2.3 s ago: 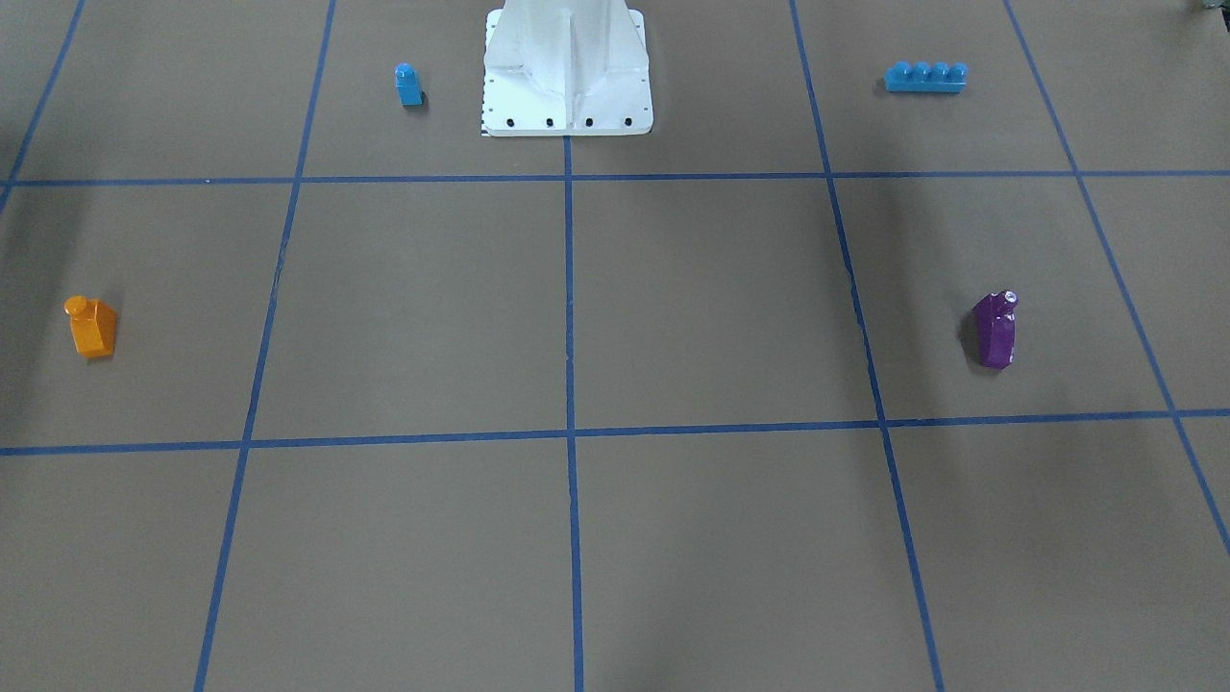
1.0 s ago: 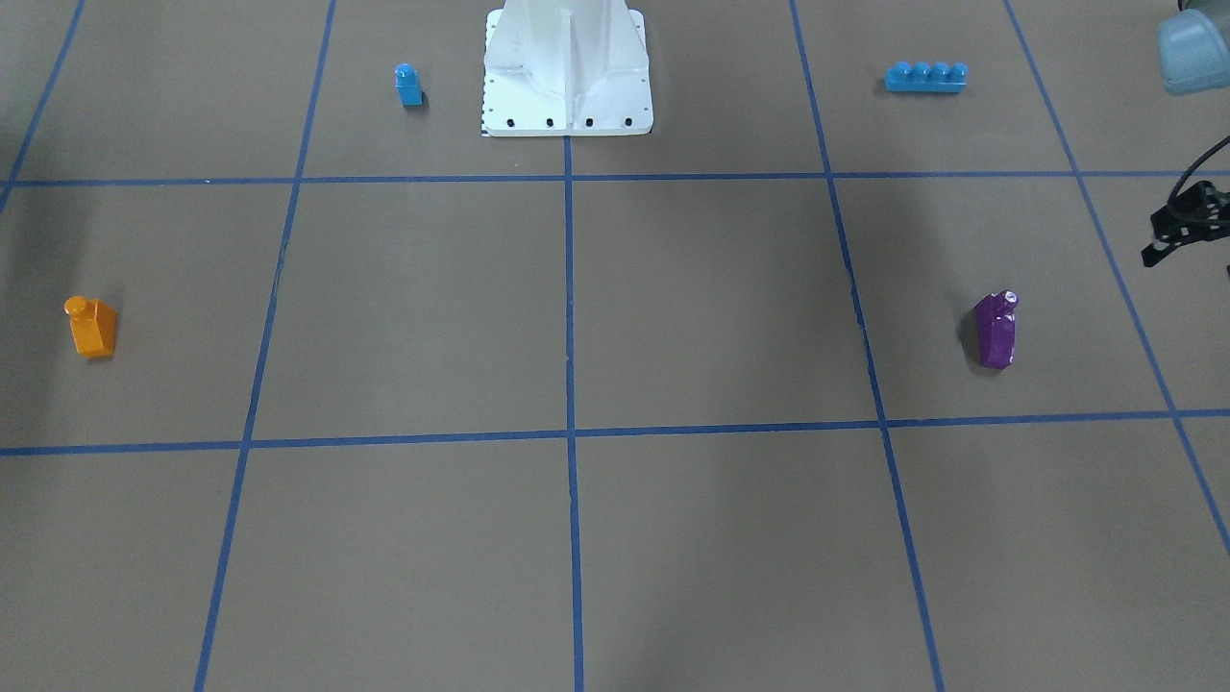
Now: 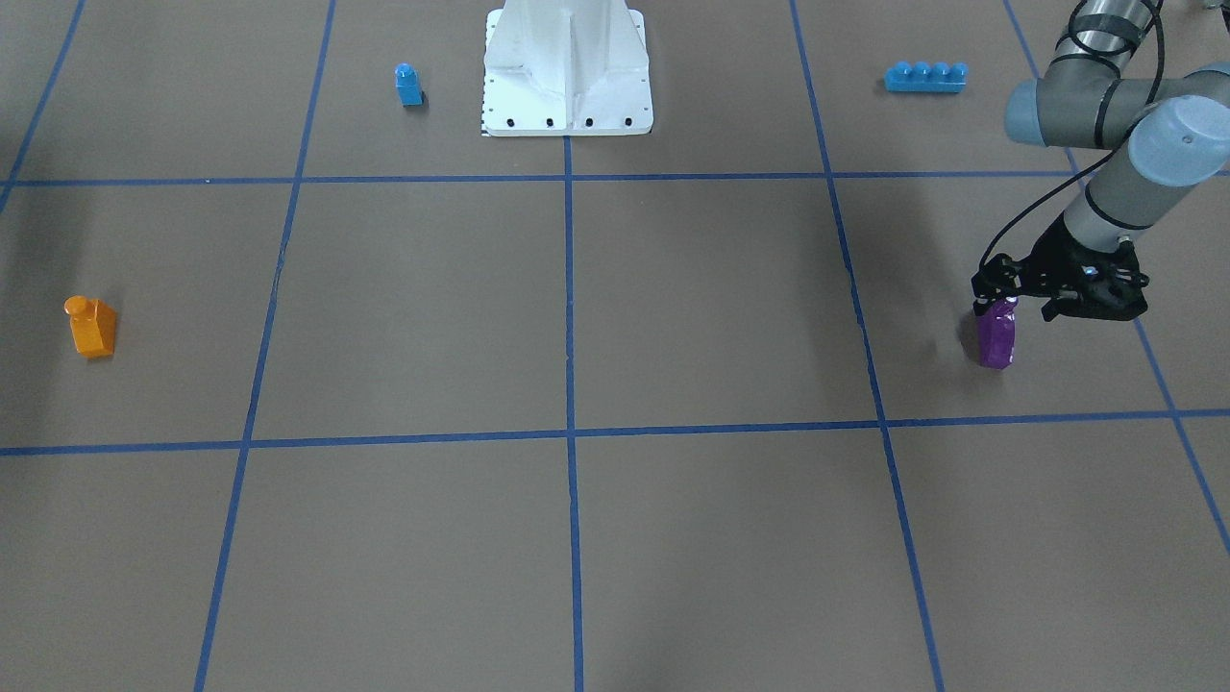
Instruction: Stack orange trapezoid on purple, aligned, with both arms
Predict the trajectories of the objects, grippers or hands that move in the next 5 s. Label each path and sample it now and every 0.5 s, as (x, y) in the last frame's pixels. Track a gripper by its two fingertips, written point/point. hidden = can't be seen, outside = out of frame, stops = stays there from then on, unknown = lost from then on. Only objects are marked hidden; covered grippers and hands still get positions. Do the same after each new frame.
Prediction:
purple trapezoid block: (996, 331) (987, 329) (979, 328) (926, 334) (761, 361) (609, 386) (579, 388) (571, 384) (562, 379) stops
robot's left gripper: (1040, 320)/(977, 314) (1030, 321)/(974, 315) (1001, 320)/(978, 317) (952, 316)/(927, 312) (786, 336)/(761, 328) (625, 366)/(600, 357) (601, 370)/(577, 362) (588, 364)/(564, 356) (581, 364)/(557, 355) (594, 372)/(537, 353) (607, 385)/(537, 364)

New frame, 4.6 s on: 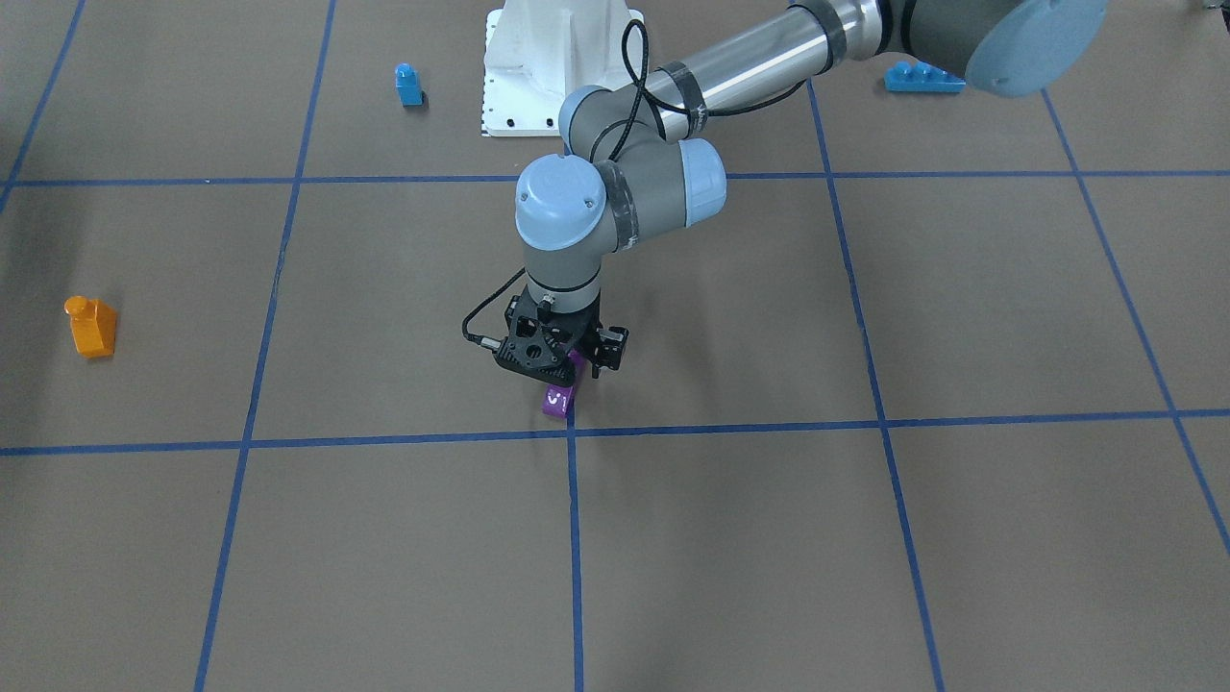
orange trapezoid block: (90, 327) (90, 327) (90, 327) (90, 327) (90, 327) (90, 327) (97, 327) (105, 328) (173, 327) (332, 323) (491, 319)
robot's left gripper: (596, 375)/(533, 355) (613, 379)/(541, 359) (650, 348)/(571, 330) (698, 334)/(619, 318) (712, 336)/(634, 320) (712, 336)/(634, 320) (714, 336)/(637, 320) (717, 336)/(641, 321) (760, 342)/(682, 328) (952, 372)/(870, 353) (1138, 375)/(1050, 351)
robot's right gripper: outside outside outside (76, 289)/(6, 297) (129, 300)/(59, 308) (133, 315)/(65, 322) (132, 315)/(71, 321) (125, 316)/(100, 319) (176, 331)/(151, 334) (382, 339)/(355, 338) (537, 306)/(511, 297)

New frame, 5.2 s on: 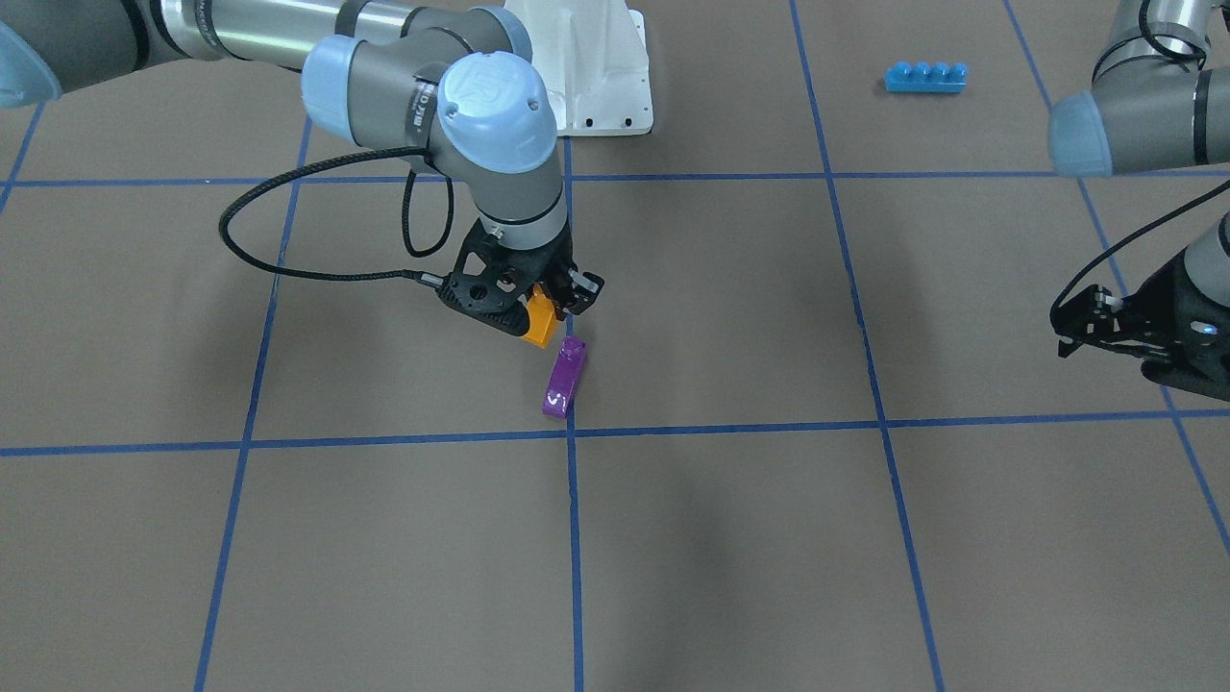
orange trapezoid block: (542, 317) (549, 329) (556, 341) (560, 346) (563, 351) (561, 354) stops
robot's right gripper: (562, 311)/(538, 301) (579, 327)/(556, 317) (580, 340)/(557, 330) (580, 342)/(557, 333) (586, 347)/(562, 339) (584, 351)/(560, 342) (583, 351)/(560, 342) (581, 353)/(558, 345) (587, 362)/(564, 354) (602, 362)/(558, 348) (599, 332)/(530, 313)

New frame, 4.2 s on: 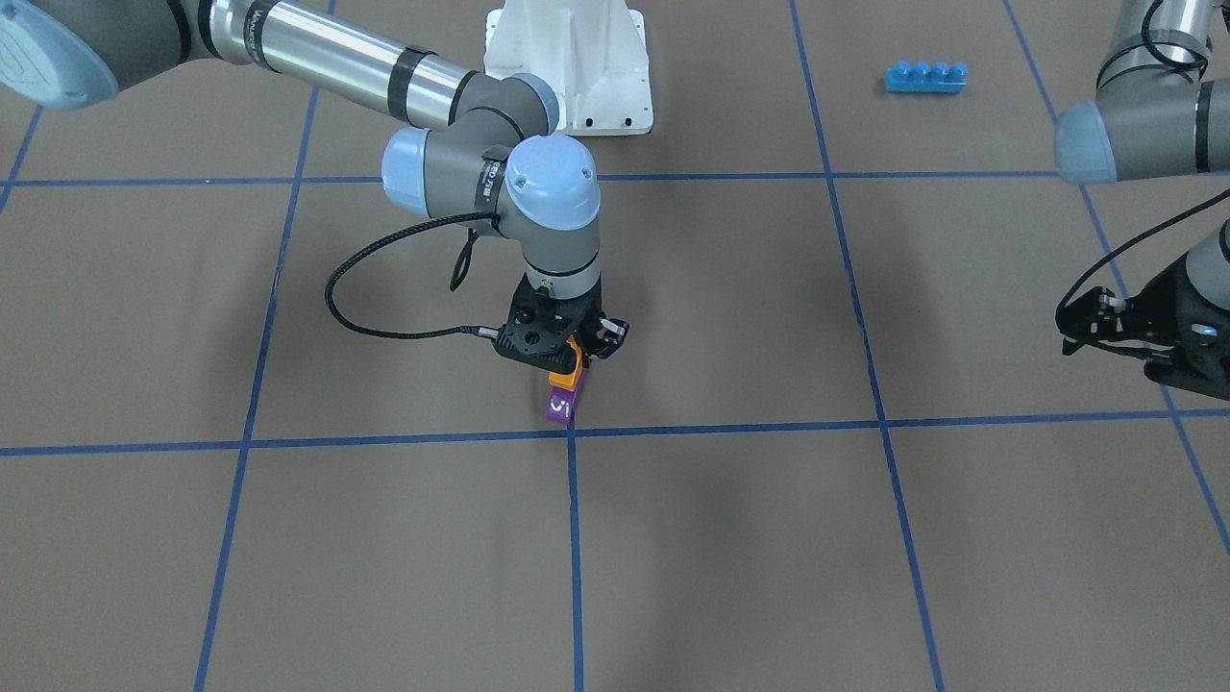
robot's left gripper: (1153, 371)/(1068, 350) (1153, 372)/(1069, 349) (1191, 370)/(1105, 347) outside/(1219, 318) outside outside outside outside outside outside outside
robot's right gripper: (590, 362)/(566, 355) (615, 356)/(553, 337) (532, 313)/(459, 297) (226, 342)/(137, 337) outside outside outside outside stops

